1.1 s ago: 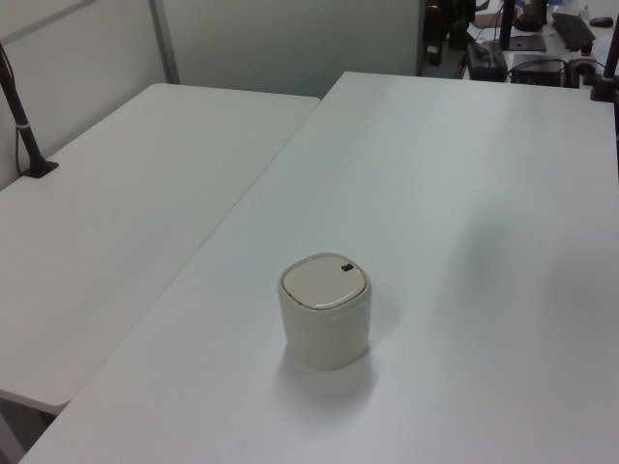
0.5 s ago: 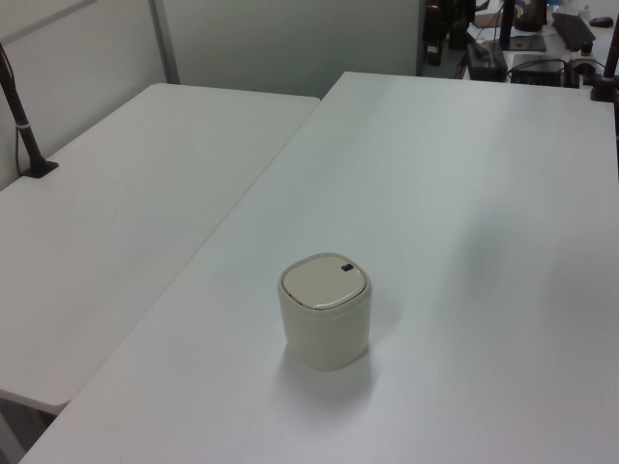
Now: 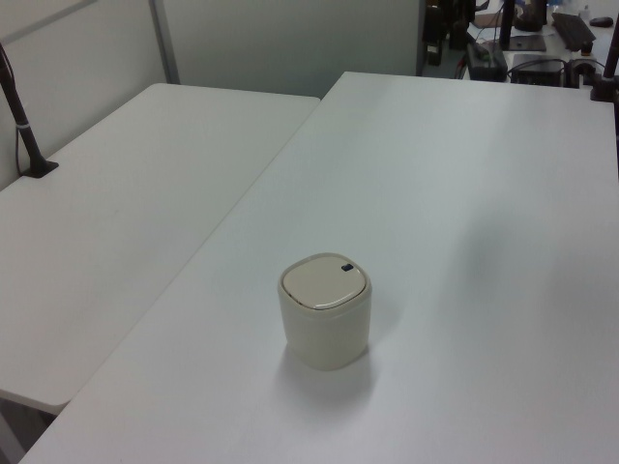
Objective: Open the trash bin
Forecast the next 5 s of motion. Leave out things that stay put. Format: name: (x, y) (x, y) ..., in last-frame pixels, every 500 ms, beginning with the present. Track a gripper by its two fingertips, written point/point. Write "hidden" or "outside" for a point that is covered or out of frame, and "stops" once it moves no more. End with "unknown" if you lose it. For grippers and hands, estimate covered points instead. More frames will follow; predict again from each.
gripper: (457, 51)/(435, 65) (457, 51)/(435, 66) (457, 51)/(435, 66) (457, 52)/(435, 66) (454, 55)/(432, 70) (451, 64)/(429, 80) (448, 70)/(428, 86) (438, 84)/(433, 92) (421, 113)/(422, 115) (395, 158)/(395, 158) (368, 203)/(368, 203)

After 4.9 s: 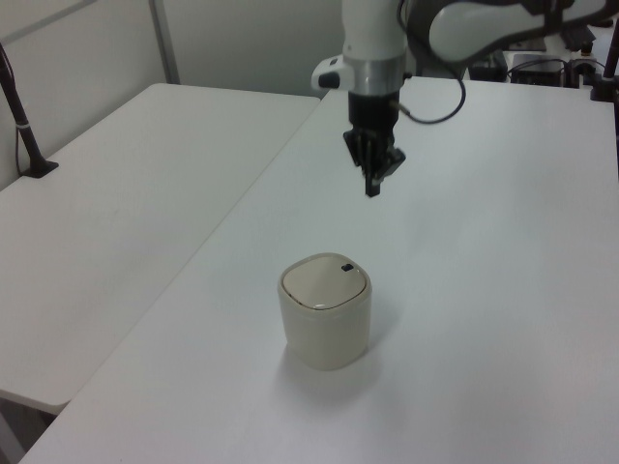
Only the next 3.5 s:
cream trash bin lid: (324, 282) (324, 282) (324, 282) (324, 283) (316, 279) (300, 269) stops
gripper: (371, 197)/(371, 197) (353, 249)/(353, 249) (342, 257)/(342, 257) (343, 266)/(344, 267) (343, 267)/(344, 267) (355, 200)/(355, 201) (416, 105)/(416, 106) (454, 69)/(448, 82)

